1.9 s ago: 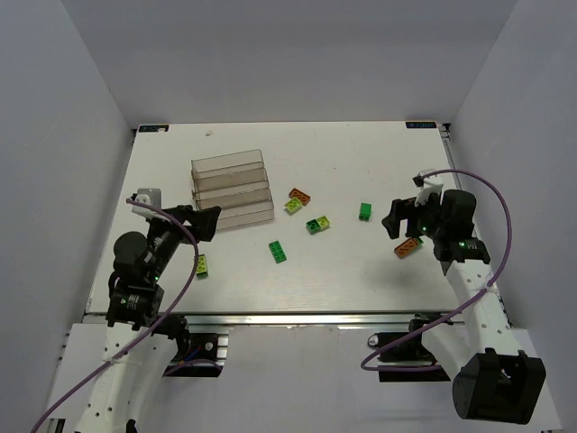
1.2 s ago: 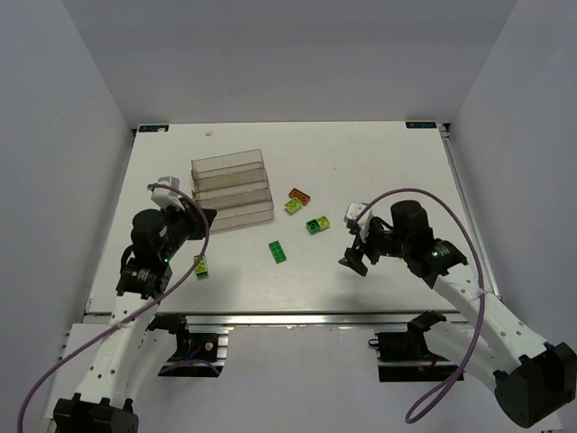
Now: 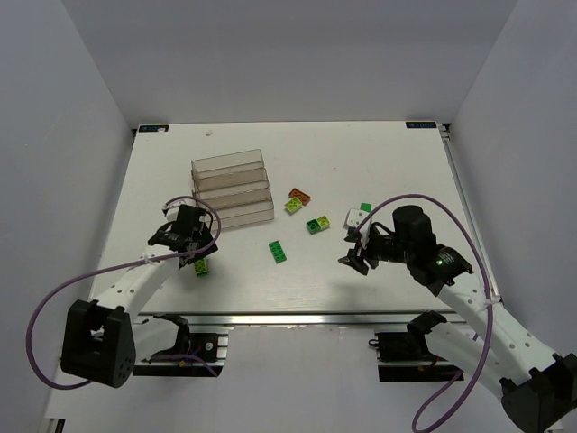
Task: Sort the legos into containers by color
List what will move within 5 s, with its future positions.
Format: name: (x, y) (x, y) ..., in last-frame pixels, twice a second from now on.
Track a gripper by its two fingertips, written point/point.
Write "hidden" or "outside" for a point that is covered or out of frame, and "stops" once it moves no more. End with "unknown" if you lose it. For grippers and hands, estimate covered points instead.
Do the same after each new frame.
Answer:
lime green brick: (200, 264) (202, 263) (203, 263) (204, 263) (231, 249) (271, 222) (284, 216) (284, 216) (287, 216) stops
flat green rectangular brick: (202, 267) (203, 266) (204, 266) (205, 266) (234, 250) (277, 221) (290, 215) (291, 215) (293, 216) stops
robot's left gripper: (186, 259)/(208, 249) (192, 262)/(209, 255) (194, 262)/(211, 256) (198, 263)/(209, 259) (222, 252)/(232, 249) (277, 216)/(282, 218) (286, 209)/(286, 215) (287, 210)/(287, 214) (288, 211)/(290, 215) stops
robot's right gripper: (338, 260)/(344, 240) (338, 260)/(344, 240) (338, 260)/(344, 239) (338, 260)/(345, 239) (334, 265)/(343, 240) (315, 259)/(315, 234) (305, 243)/(302, 219) (299, 237)/(298, 218) (291, 237)/(293, 221) stops

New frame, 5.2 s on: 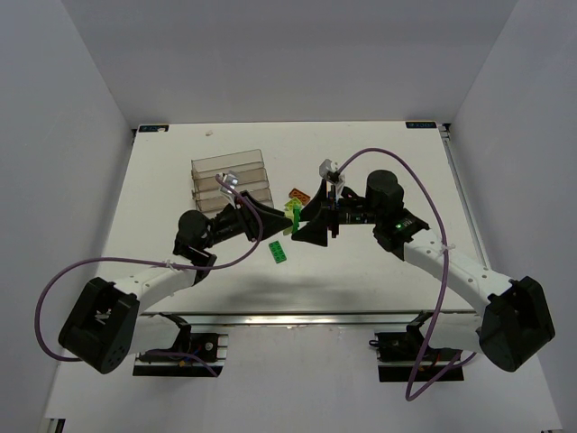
lime green brick: (289, 221) (290, 224) (290, 225) (286, 221) (275, 201) hidden hidden hidden hidden hidden (227, 169)
flat green rectangular brick: (296, 219) (297, 220) (298, 222) (305, 217) (310, 216) (314, 216) (317, 215) (318, 215) (318, 215) (314, 211) (301, 199)
robot's left gripper: (291, 216)/(293, 220) (292, 218)/(294, 223) (293, 219)/(294, 225) (291, 218)/(293, 225) (267, 191)/(275, 193) (233, 186)/(243, 185) (228, 163)/(238, 163) (227, 150)/(237, 149) (225, 160)/(236, 159) (224, 159)/(241, 157) (204, 155)/(232, 149)
robot's right gripper: (291, 235)/(293, 219) (291, 235)/(292, 222) (292, 234)/(292, 226) (301, 227)/(301, 219) (305, 225)/(307, 217) (308, 226)/(310, 218) (311, 226)/(313, 216) (312, 225)/(314, 216) (312, 225)/(314, 215) (312, 226)/(314, 216) (298, 213)/(302, 203)

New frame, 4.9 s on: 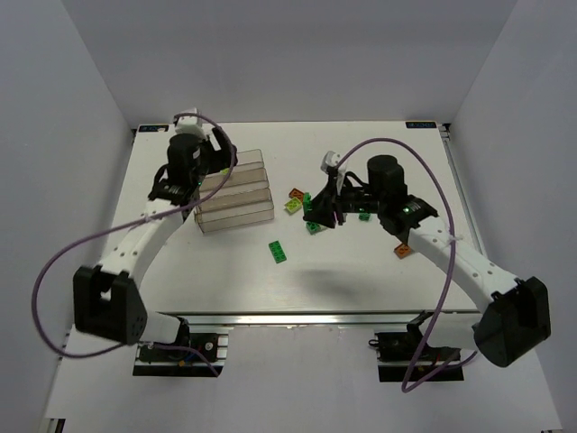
flat green rectangular brick: (307, 205) (274, 178) hidden hidden (250, 194) (250, 194) hidden (250, 194) stops
robot's left gripper: (208, 154)/(235, 148) (187, 160)/(216, 154) (187, 157)/(216, 151) (190, 157)/(219, 151) (192, 158)/(220, 153) (221, 162)/(241, 159) (284, 211)/(306, 213) (286, 217)/(305, 221) (286, 226)/(298, 227) (273, 230)/(292, 227) (265, 242)/(288, 238)
robot's right gripper: (302, 216)/(305, 207) (257, 176)/(260, 167) (249, 177)/(253, 169) (247, 183)/(251, 174) (244, 185)/(253, 170) (285, 183)/(295, 171) (314, 226)/(323, 210) (337, 214)/(346, 204) stops

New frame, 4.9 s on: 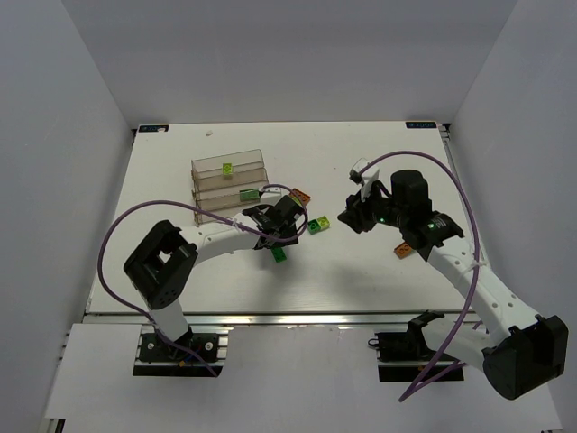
flat green rectangular brick: (278, 252) (278, 252) (279, 252) (282, 251) (284, 245) (281, 223) hidden hidden hidden hidden hidden
robot's left gripper: (265, 242)/(288, 238) (267, 247)/(287, 244) (272, 247)/(287, 245) (276, 245)/(286, 244) (281, 237)/(292, 237) (271, 202)/(282, 204) (257, 173)/(267, 177) (242, 167)/(251, 173) (236, 168)/(244, 174) (234, 166)/(243, 171) (229, 164)/(248, 176)

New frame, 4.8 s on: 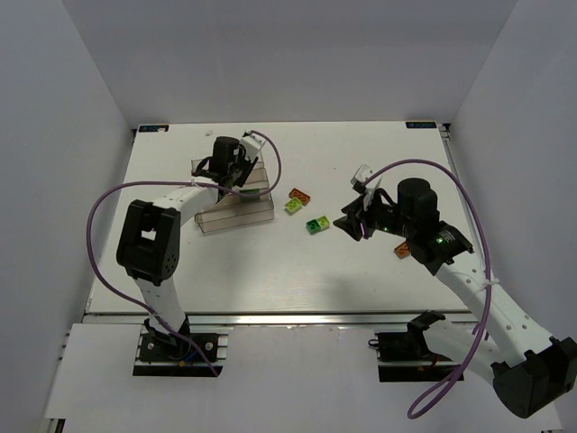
robot's left gripper: (234, 167)/(243, 173) (227, 161)/(250, 175) (207, 137)/(239, 143) (206, 160)/(236, 162) (211, 157)/(239, 160) (212, 159)/(240, 162) (213, 159)/(241, 162) stops
robot's right gripper: (333, 221)/(341, 210) (334, 220)/(342, 209) (333, 220)/(341, 208) (330, 224)/(342, 211) (347, 210)/(367, 203) (351, 200)/(377, 197) (354, 213)/(378, 212) (357, 217)/(377, 217) (357, 217)/(376, 218) (357, 218)/(374, 218) (357, 218)/(371, 219)

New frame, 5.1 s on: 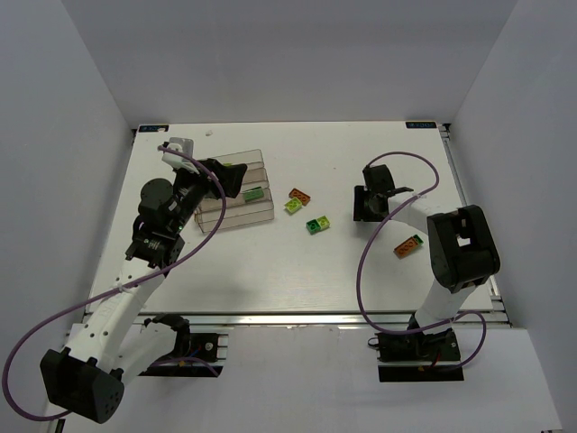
green square brick: hidden hidden hidden hidden hidden (335, 212) (316, 232) stops
robot's left gripper: (217, 160)/(245, 164) (218, 160)/(245, 164) (219, 160)/(246, 164) (219, 161)/(246, 165) (242, 166)/(265, 174) (284, 196)/(299, 204) (295, 209)/(309, 217) (301, 217)/(313, 223) (307, 226)/(316, 230) (312, 228)/(317, 229) (311, 222)/(316, 223)
robot's right gripper: (357, 218)/(371, 218) (359, 218)/(372, 218) (359, 217)/(372, 218) (360, 217)/(370, 217) (353, 210)/(363, 208) (334, 222)/(338, 212) (314, 247)/(314, 235) (316, 243)/(317, 231) (313, 242)/(315, 231) (315, 241)/(317, 229) (315, 236)/(318, 224)

